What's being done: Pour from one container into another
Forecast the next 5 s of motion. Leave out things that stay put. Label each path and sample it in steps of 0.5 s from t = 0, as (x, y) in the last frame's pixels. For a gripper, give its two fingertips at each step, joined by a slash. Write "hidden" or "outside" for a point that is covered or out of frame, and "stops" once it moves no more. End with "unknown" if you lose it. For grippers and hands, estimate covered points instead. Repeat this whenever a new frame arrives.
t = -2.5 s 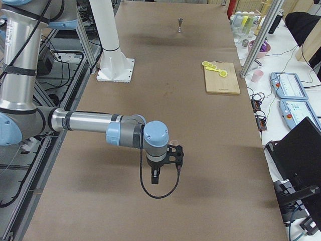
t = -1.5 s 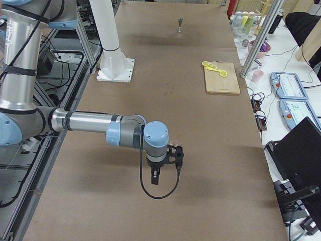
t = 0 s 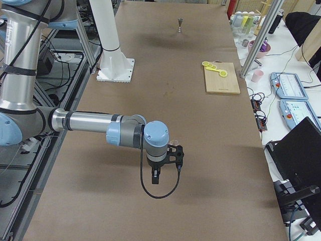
robot's left gripper: outside outside outside outside outside/(192, 1) (189, 7)/(189, 11) (184, 9)/(184, 14) (181, 8)/(180, 13) (180, 10)/(180, 15) (178, 13)/(178, 17) (178, 15)/(179, 19)

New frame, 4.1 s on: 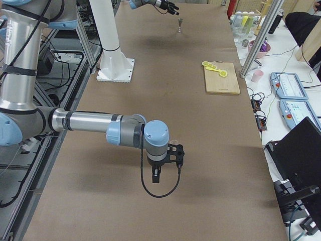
robot's left gripper: (180, 10)/(179, 15) (178, 14)/(178, 18) (178, 15)/(179, 19) (179, 17)/(180, 21) (179, 21)/(181, 25) (181, 22)/(183, 27) (182, 24)/(184, 28) (182, 25)/(184, 28) (184, 26)/(184, 28) stops
robot's right gripper: (158, 160)/(157, 179) (158, 161)/(156, 179) (158, 159)/(157, 177) (157, 160)/(156, 178) (158, 158)/(157, 177) (159, 157)/(158, 175) (159, 155)/(159, 174) (160, 155)/(159, 173) (160, 154)/(160, 172) (160, 160)/(166, 177) (162, 159)/(170, 174)

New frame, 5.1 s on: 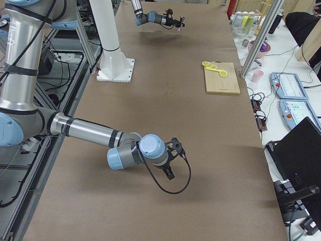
steel jigger: (181, 24) (180, 24) (180, 24) (179, 27) (179, 29) (179, 33) (185, 40) (190, 48) (192, 55) (188, 61) (186, 65)
robot's left gripper: (185, 26)/(185, 27) (185, 24)/(186, 25) (184, 26)/(184, 27) (181, 31)/(181, 32) (179, 35)/(179, 36) (184, 37)/(183, 38) (192, 45)/(190, 46) (195, 54)/(193, 55) (196, 61)/(194, 62) (191, 68)/(189, 68) (188, 73)/(185, 73)
robot's right gripper: (162, 158)/(171, 174) (160, 153)/(171, 167) (156, 152)/(168, 164) (162, 151)/(175, 160) (165, 146)/(178, 156) (165, 146)/(177, 156) (168, 145)/(179, 155) (171, 143)/(182, 153) stops

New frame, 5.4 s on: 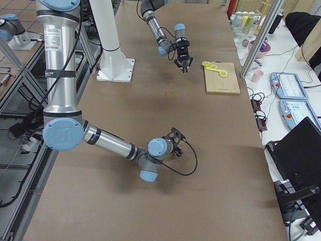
steel jigger: (185, 66) (182, 67) (181, 66) (180, 66) (179, 66) (179, 66) hidden hidden hidden (178, 67) (177, 68)
small clear glass cup: (174, 146) (175, 146) (175, 144) hidden hidden hidden hidden hidden hidden (175, 69) (174, 68)
robot's left gripper: (187, 73)/(184, 73) (184, 74)/(182, 74) (183, 74)/(180, 75) (182, 74)/(179, 74) (182, 74)/(179, 74) (181, 74)/(178, 74) stops
robot's right gripper: (171, 142)/(181, 151) (173, 143)/(180, 150) (173, 143)/(179, 148) (173, 137)/(180, 141) (180, 119)/(187, 122) (183, 93)/(190, 96) (179, 80)/(185, 82) (173, 72)/(180, 74) (173, 70)/(179, 73) stops

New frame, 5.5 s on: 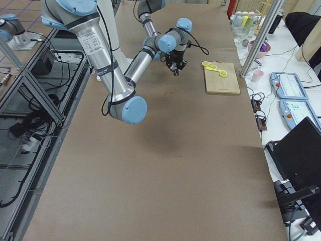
steel jigger: (176, 69) (175, 70) (173, 70) (172, 71) stops
robot's left gripper: (178, 76)/(175, 76) (176, 76)/(174, 76) (175, 77)/(172, 77) (175, 77)/(172, 77) (174, 77)/(171, 77) stops
robot's right gripper: (170, 69)/(176, 72) (170, 69)/(176, 72) (168, 69)/(174, 73) (167, 70)/(173, 73) (167, 69)/(172, 73) (167, 69)/(173, 73) (166, 69)/(172, 73) (165, 70)/(171, 73) stops

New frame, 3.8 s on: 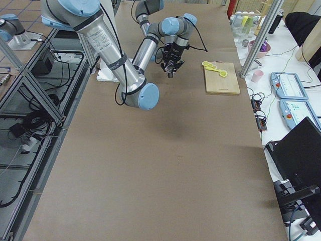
steel jigger: (171, 72) (170, 72) (170, 72) (170, 72) (170, 71) hidden hidden hidden hidden (173, 46) (178, 40)
small clear glass cup: (169, 67) (168, 66) (168, 66) (167, 66) (168, 69) (169, 78) hidden hidden hidden hidden hidden
robot's left gripper: (172, 78)/(170, 78) (172, 78)/(169, 78) (172, 78)/(169, 78) (172, 78)/(169, 78) (172, 77)/(169, 78) (172, 77)/(169, 77) (173, 74)/(170, 74) (174, 68)/(172, 68) (174, 61)/(171, 61) (174, 51)/(171, 51) (178, 41)/(176, 42)
robot's right gripper: (165, 70)/(171, 73) (165, 69)/(171, 73) (164, 69)/(170, 72) (163, 69)/(169, 72) (164, 70)/(171, 72) (166, 80)/(172, 82) (169, 93)/(176, 95) (173, 110)/(180, 113) (171, 125)/(178, 128) (169, 136)/(176, 138) (167, 141)/(174, 144)

